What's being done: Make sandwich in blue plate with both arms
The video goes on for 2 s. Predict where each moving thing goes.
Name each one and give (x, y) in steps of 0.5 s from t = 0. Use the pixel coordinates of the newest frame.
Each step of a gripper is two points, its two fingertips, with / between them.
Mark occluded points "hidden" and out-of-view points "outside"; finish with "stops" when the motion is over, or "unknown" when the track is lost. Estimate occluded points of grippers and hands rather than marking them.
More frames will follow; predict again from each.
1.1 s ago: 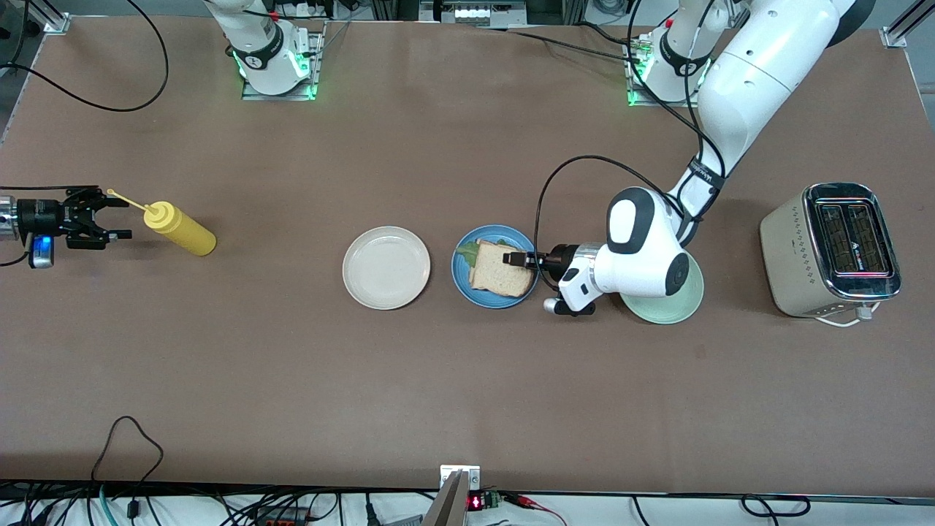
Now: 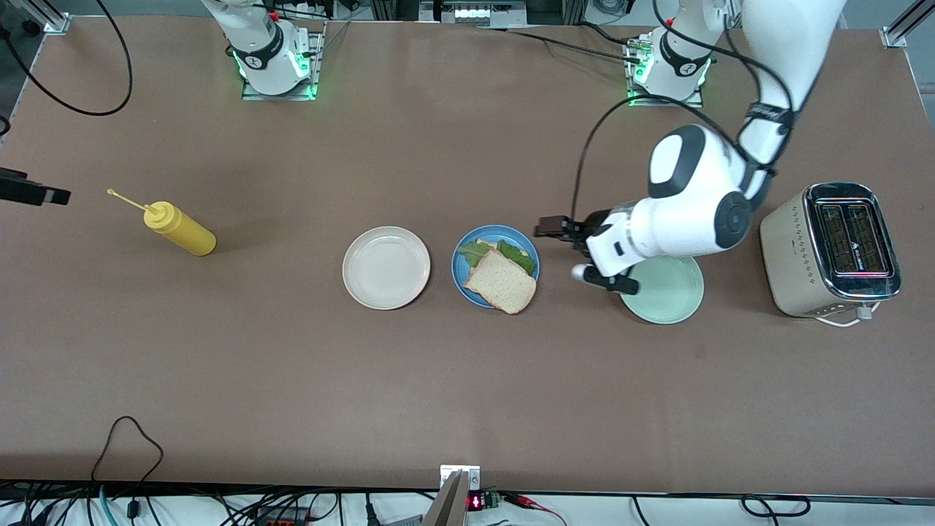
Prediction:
robot's left gripper: (534, 233)/(569, 244) (631, 237)/(677, 249) (779, 245)/(835, 243) (805, 189)/(865, 185) (797, 163)/(856, 159)
robot's right gripper: (27, 181)/(68, 198) (70, 171)/(130, 182) (97, 193)/(156, 198) stops

